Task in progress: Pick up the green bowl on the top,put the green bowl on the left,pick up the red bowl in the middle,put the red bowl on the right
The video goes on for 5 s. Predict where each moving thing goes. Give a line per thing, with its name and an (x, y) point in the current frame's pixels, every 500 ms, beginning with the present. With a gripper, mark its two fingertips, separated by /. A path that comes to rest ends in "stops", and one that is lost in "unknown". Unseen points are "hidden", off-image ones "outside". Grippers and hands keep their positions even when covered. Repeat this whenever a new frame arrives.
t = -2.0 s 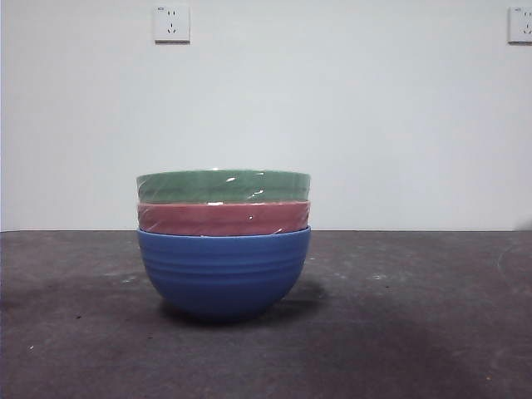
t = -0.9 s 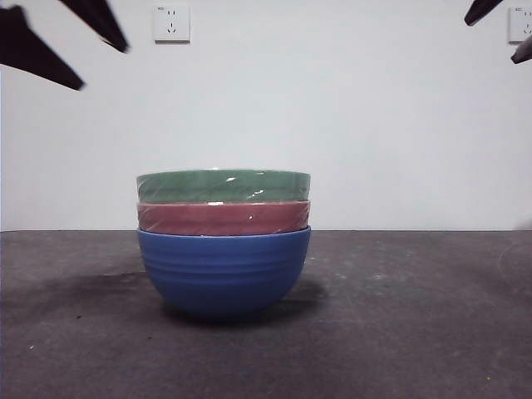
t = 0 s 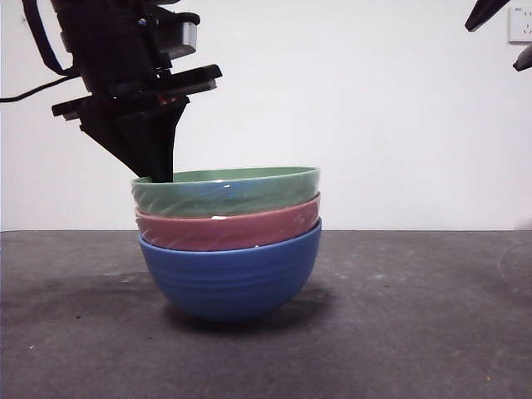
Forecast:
green bowl: (226, 214) (239, 149) (96, 96) (69, 239) (64, 270) stops
red bowl: (229, 244) (234, 247) (235, 247) (237, 247) (239, 248) (239, 248) (241, 231) (291, 146) (447, 206) (405, 262) (407, 266)
blue bowl: (230, 272) (234, 274) (235, 274) (238, 274) (240, 273) (240, 273) (242, 273) (243, 273) (241, 273) (234, 273) (235, 273)
left gripper: (156, 190)/(165, 191) (173, 122)/(182, 122) (33, 58)/(41, 60) (7, 208)/(14, 208) (12, 235)/(19, 235) outside outside outside outside outside outside
right gripper: (468, 29)/(515, 68) (468, 29)/(515, 68) (467, 29)/(514, 68) (443, 31)/(491, 74) (382, 80)/(427, 119) (320, 188)/(349, 202) (305, 198)/(315, 201) (356, 114)/(364, 116) (512, 169)/(520, 171) (447, 206)/(461, 208) (399, 111)/(441, 118)

